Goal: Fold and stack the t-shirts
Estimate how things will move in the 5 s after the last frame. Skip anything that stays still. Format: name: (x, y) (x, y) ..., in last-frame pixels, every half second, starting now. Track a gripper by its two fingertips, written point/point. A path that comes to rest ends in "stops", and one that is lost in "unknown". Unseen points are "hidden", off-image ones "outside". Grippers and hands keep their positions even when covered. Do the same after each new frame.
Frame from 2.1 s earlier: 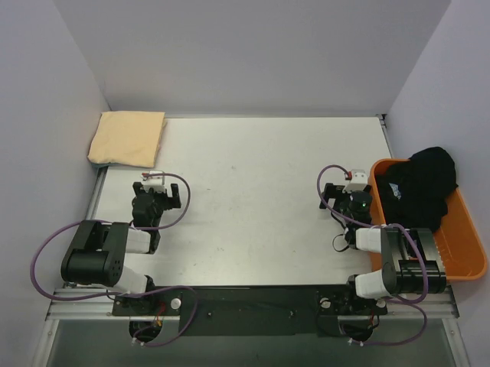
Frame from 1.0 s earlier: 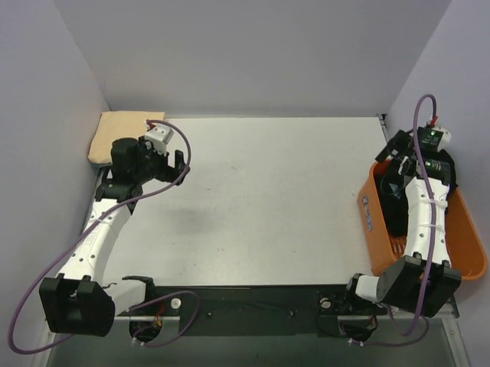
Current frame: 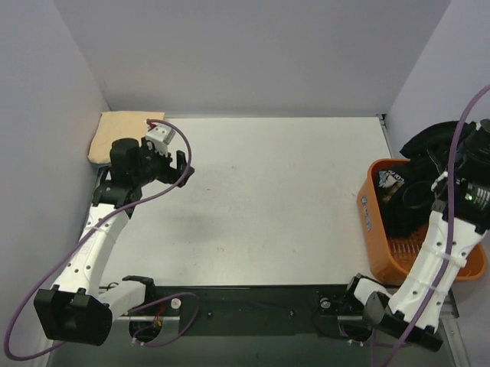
black t-shirt with brush-stroke print: (425, 185) (359, 183) (249, 183) (208, 189) (215, 197) (261, 203) (327, 206) (330, 205) (284, 200) (238, 195) (236, 192)
plain black t-shirt: (438, 162) (385, 149) (297, 149) (271, 156) (288, 168) (347, 191) (428, 220) (455, 233) (439, 233) (423, 233) (423, 233)
robot's left gripper: (173, 159)/(193, 168) (157, 141)/(181, 148) (144, 139)/(171, 147) (174, 191)/(188, 204) (183, 222)/(187, 230) (213, 157)/(213, 157) (292, 149)/(292, 149) (300, 150)/(300, 150) (239, 104)/(239, 104) (237, 137)/(237, 137) (199, 159)/(199, 159)
robot's right gripper: (468, 145)/(472, 148) (325, 57)/(328, 54) (263, 63)/(265, 61) (281, 150)/(283, 151) (294, 140)/(297, 140) (374, 91)/(379, 91) outside (412, 144)/(460, 148) (310, 162)/(338, 142) (236, 213)/(250, 192) (275, 208)/(277, 206)

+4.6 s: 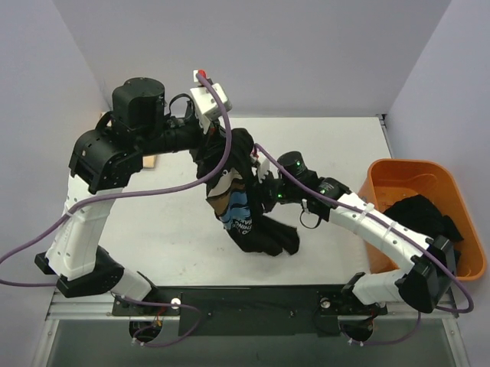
black t-shirt with brush-stroke print: (240, 195) (235, 191) (231, 188) (228, 194) (227, 208) (226, 222) (226, 231) (233, 218) (265, 186) (292, 203) (260, 187)
robot's left gripper: (235, 140)/(235, 140) (192, 165)/(192, 165) (206, 175)/(206, 175) (190, 191)/(193, 199) (174, 219)/(174, 236) (163, 222)/(167, 238) (183, 224)/(179, 236) (175, 234)/(175, 234) (140, 132)/(140, 132) (83, 133)/(83, 133) (134, 98)/(134, 98)
robot's right gripper: (240, 207)/(245, 200) (284, 214)/(286, 211) (291, 165)/(293, 165) (266, 224)/(274, 214) (287, 205)/(306, 200) (301, 227)/(303, 228) (305, 211)/(307, 211) (312, 205)/(314, 205) (401, 124)/(405, 124) outside (415, 73)/(420, 73)

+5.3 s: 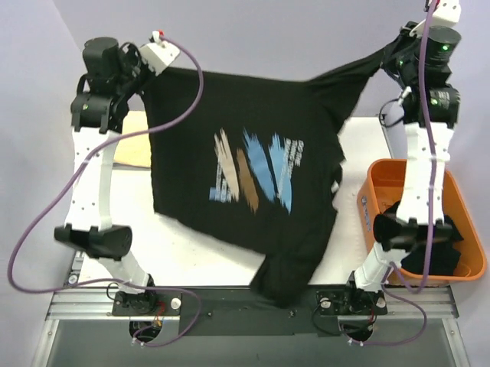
black t-shirt with brush-stroke print: (247, 164) (264, 45) (245, 142) (243, 187) (240, 202) (240, 203) (241, 199) stops
robot's left gripper: (144, 63)/(144, 63) (120, 6)/(120, 6) (161, 169)/(161, 169) (153, 245)/(153, 245) (144, 255)/(144, 255) (144, 253)/(144, 253) (147, 242)/(147, 242) (155, 239)/(155, 239) (153, 243)/(153, 243) (150, 238)/(150, 238) (149, 245)/(149, 245)
robot's right gripper: (386, 46)/(390, 46) (430, 4)/(433, 5) (327, 190)/(330, 190) (301, 275)/(303, 275) (291, 295)/(312, 293) (309, 253)/(330, 260) (321, 247)/(323, 249) (315, 243)/(331, 250) (309, 291)/(317, 295) (305, 276)/(307, 278) (311, 258)/(313, 260)

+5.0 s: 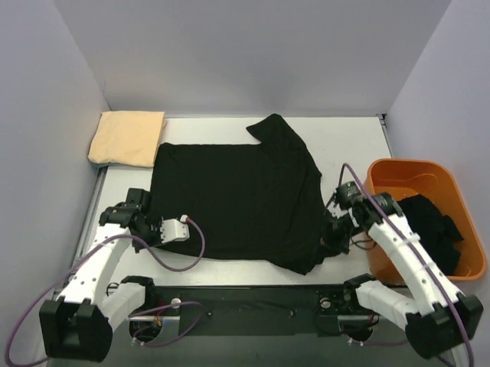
black t-shirt with brush-stroke print: (243, 199) (239, 187) (239, 184) (239, 181) (240, 179) (241, 179) (245, 180) (245, 202) (243, 217) stops
robot's left gripper: (149, 244)/(149, 244) (158, 204)/(158, 204) (159, 192)/(159, 192) (158, 188)/(158, 188) (145, 158)/(154, 166) (152, 207)/(156, 222) (157, 208)/(157, 208) (154, 239)/(154, 239) (146, 234)/(146, 256) (151, 203)/(163, 222) (151, 203)/(164, 222)
robot's right gripper: (311, 256)/(314, 258) (304, 184)/(306, 185) (307, 161)/(309, 161) (304, 164)/(307, 164) (305, 154)/(323, 157) (309, 209)/(328, 213) (319, 221)/(321, 221) (327, 235)/(330, 236) (327, 241)/(345, 245) (302, 218)/(312, 222) (303, 220)/(305, 221)

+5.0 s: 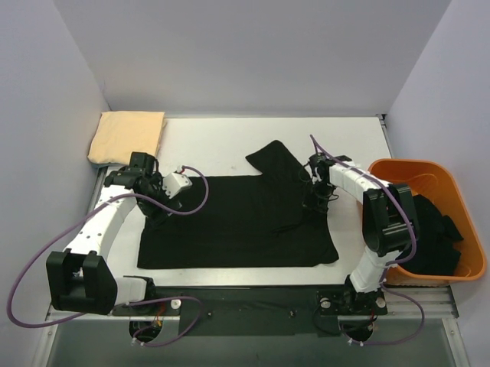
black t-shirt with brush-stroke print: (243, 218) (243, 218) (243, 218) (243, 218) (243, 218) (243, 218) (243, 218) (243, 217) (243, 218) (241, 226) (240, 233)
robot's left gripper: (151, 203)/(164, 222) (151, 202)/(163, 222) (155, 201)/(167, 220) (232, 186)/(235, 196) (166, 162)/(178, 166) (151, 166)/(164, 169) (162, 166)/(168, 174) (161, 175)/(163, 181) (159, 185)/(159, 185) (149, 201)/(149, 201) (148, 207)/(148, 207)
robot's right gripper: (303, 220)/(305, 221) (284, 202)/(286, 203) (262, 191)/(274, 194) (308, 178)/(320, 181) (294, 138)/(307, 141) (271, 136)/(282, 143) (273, 146)/(275, 147) (275, 135)/(277, 136) (277, 140)/(278, 141) (295, 176)/(297, 177) (317, 221)/(319, 222)

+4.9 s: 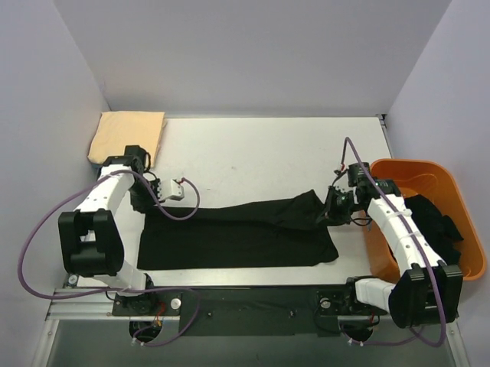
black t-shirt with brush-stroke print: (240, 236) (240, 219) (240, 227) (239, 233) stops
robot's left gripper: (147, 208)/(147, 208) (154, 175)/(154, 175) (152, 197)/(152, 197) (148, 219)/(148, 219) (177, 176)/(176, 193) (294, 217)/(293, 227) (297, 220)/(297, 229) (297, 226)/(297, 226) (296, 218)/(296, 225) (295, 226)/(295, 226) (294, 222)/(294, 222)
robot's right gripper: (315, 223)/(317, 224) (322, 163)/(324, 164) (324, 206)/(326, 207) (318, 238)/(320, 239) (310, 245)/(312, 246) stops

